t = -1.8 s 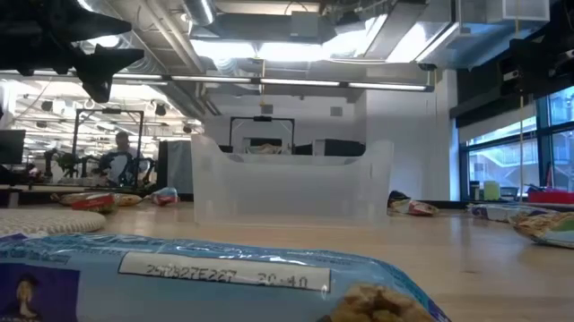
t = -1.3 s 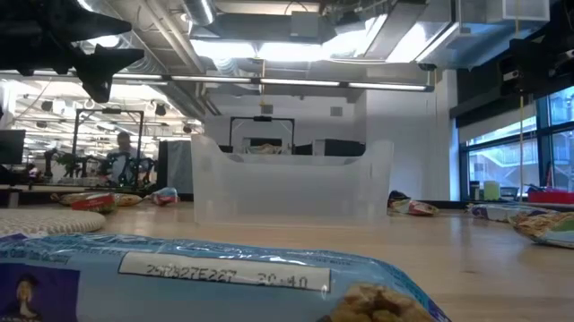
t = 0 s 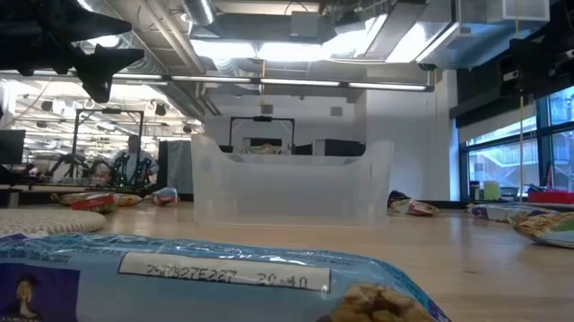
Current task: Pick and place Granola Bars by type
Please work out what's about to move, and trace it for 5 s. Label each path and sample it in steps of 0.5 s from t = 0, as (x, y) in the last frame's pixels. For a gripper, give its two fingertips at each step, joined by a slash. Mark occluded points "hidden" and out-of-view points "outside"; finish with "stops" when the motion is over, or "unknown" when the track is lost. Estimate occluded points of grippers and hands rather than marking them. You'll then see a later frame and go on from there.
robot's left gripper: (144, 54)/(132, 31) (144, 54)/(131, 31) (144, 54)/(132, 31) (150, 62)/(145, 39) (145, 79)/(149, 61) (145, 79)/(149, 62) (146, 80)/(150, 57) (144, 72)/(149, 46) (156, 43)/(168, 30) (184, 94)/(186, 91) (177, 154)/(162, 155)
robot's right gripper: outside/(520, 43) (498, 48)/(472, 63) (464, 72)/(461, 90) (461, 85)/(467, 99) (462, 89)/(470, 102) (463, 90)/(471, 103) (463, 91)/(473, 104) stops

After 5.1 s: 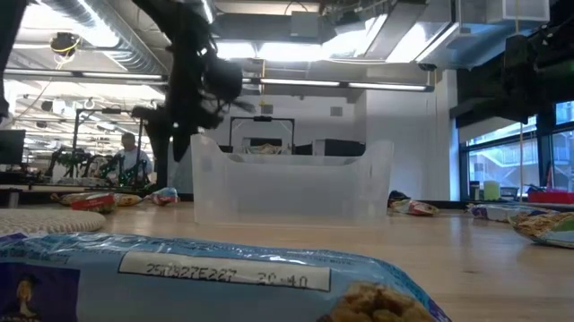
blue and red granola bar: (162, 197) (162, 197) (162, 197) (161, 197) (165, 197) (178, 163) (219, 126) (277, 115) (289, 144) (291, 157) (291, 157)
robot's left gripper: (175, 162)/(159, 163) (176, 189)/(158, 190) (176, 190)/(158, 189) (161, 202)/(143, 201) (156, 203)/(149, 203) (162, 183)/(159, 183) (223, 126)/(223, 126) (286, 109)/(287, 109) (287, 162)/(288, 163) (286, 170)/(287, 170) (286, 169)/(287, 170)

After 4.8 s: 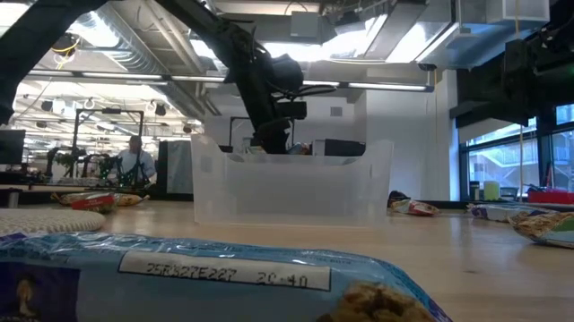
yellow granola bar: (100, 199) (100, 199) (100, 199) (100, 199) (100, 199) (100, 199) (100, 199) (100, 199) (101, 199) (101, 199) (144, 176)
robot's left gripper: (286, 169)/(287, 170) (286, 169)/(287, 170) (285, 168)/(287, 169) (267, 123)/(267, 124) (199, 87)/(196, 82) (140, 126)/(141, 125) (106, 176)/(108, 179) (100, 190)/(102, 194) (102, 193)/(107, 198) (94, 203)/(97, 207) (101, 203)/(102, 204)

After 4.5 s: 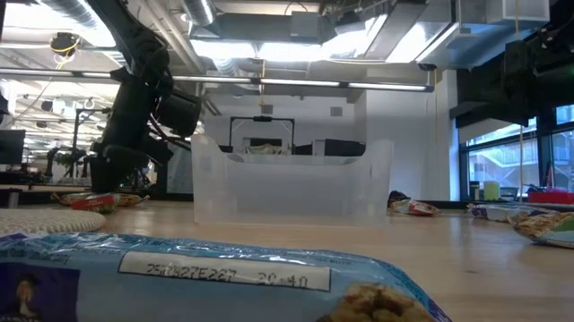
yellow granola bar: (101, 199) (144, 176) (187, 152) (247, 111) (284, 130) (290, 153) hidden hidden hidden hidden hidden
robot's left gripper: (94, 203)/(97, 207) (101, 203)/(102, 204) (168, 171)/(170, 171) (248, 112)/(251, 111) (291, 133)/(292, 130) (290, 168)/(291, 167) (290, 168)/(292, 167) (292, 164)/(297, 162) (298, 98)/(301, 89) (292, 6)/outside outside

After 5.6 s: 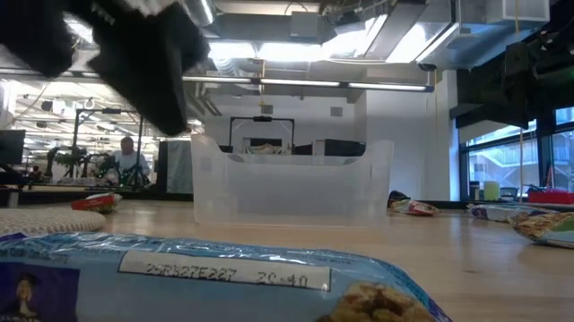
light blue Quaker granola bar: (208, 284) (208, 284) (208, 284) (210, 283) (219, 278) (235, 216) (276, 102) (292, 122) (288, 163) (287, 167) (281, 191)
robot's left gripper: (179, 132)/(75, 76) (158, 261)/(8, 295) (170, 252)/(33, 261) (174, 248)/(55, 278) (130, 292)/outside (114, 265)/(67, 274) (266, 54)/(263, 40) (264, 133)/(266, 131) (260, 167)/(260, 167) stops

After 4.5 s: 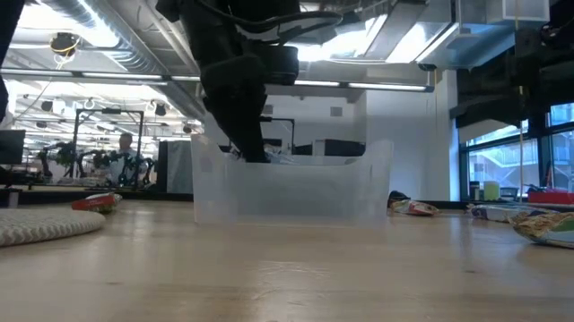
light blue Quaker granola bar: (287, 167) (281, 191) (278, 206) stops
red and green granola bar: (97, 203) (97, 203) (97, 203) (97, 203) (95, 203) (91, 204) (82, 204) (76, 204) (78, 203) (83, 203) (90, 203)
robot's left gripper: (259, 167)/(260, 167) (259, 168)/(259, 167) (236, 111)/(231, 108) (208, 100)/(199, 96) (135, 165)/(112, 164) (127, 195)/(95, 196) (117, 197)/(81, 195) (103, 194)/(63, 190) (102, 209)/(61, 205) (106, 213)/(69, 211) (111, 214)/(83, 214)
robot's right gripper: (462, 90)/(469, 108) (463, 93)/(472, 109) (465, 95)/(475, 111) (471, 99)/(485, 113) (473, 99)/(487, 115) stops

